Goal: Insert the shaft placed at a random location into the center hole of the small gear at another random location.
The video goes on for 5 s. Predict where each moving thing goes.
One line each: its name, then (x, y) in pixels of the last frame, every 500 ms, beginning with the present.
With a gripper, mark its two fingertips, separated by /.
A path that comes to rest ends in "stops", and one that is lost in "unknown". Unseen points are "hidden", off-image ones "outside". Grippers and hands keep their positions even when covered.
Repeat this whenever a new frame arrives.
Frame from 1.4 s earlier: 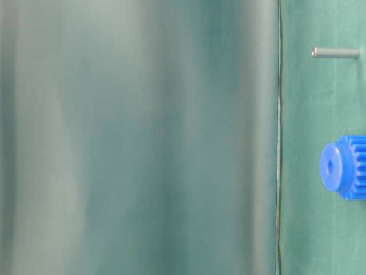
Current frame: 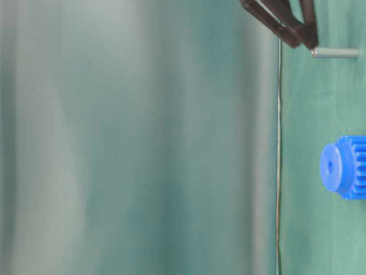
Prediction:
silver metal shaft: (336, 53) (336, 53) (336, 53) (293, 60) (272, 62) (276, 113) (279, 163) (302, 165) (315, 166) (333, 167) (347, 169)
black robot gripper: (313, 46)/(295, 45) (320, 55)/(306, 53) (317, 56)/(312, 55) (270, 60)/(267, 59) (252, 65)/(248, 64) (254, 115)/(251, 114) (256, 166)/(254, 164) (279, 168)/(276, 166) (292, 169)/(289, 167) (311, 170)/(307, 168) (327, 174)/(323, 171)

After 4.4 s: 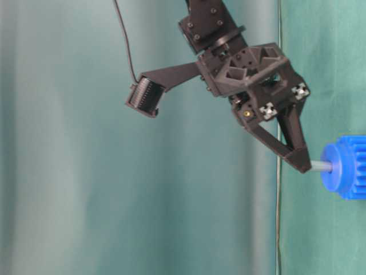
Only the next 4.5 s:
silver metal shaft: (330, 167) (347, 168) stops
black robot gripper: (307, 170)/(303, 167) (327, 174)/(323, 171) (327, 174)/(323, 171) (309, 173)/(300, 168) (261, 165)/(253, 159) (225, 126)/(221, 119) (205, 68)/(205, 59) (189, 21)/(192, 10) stops

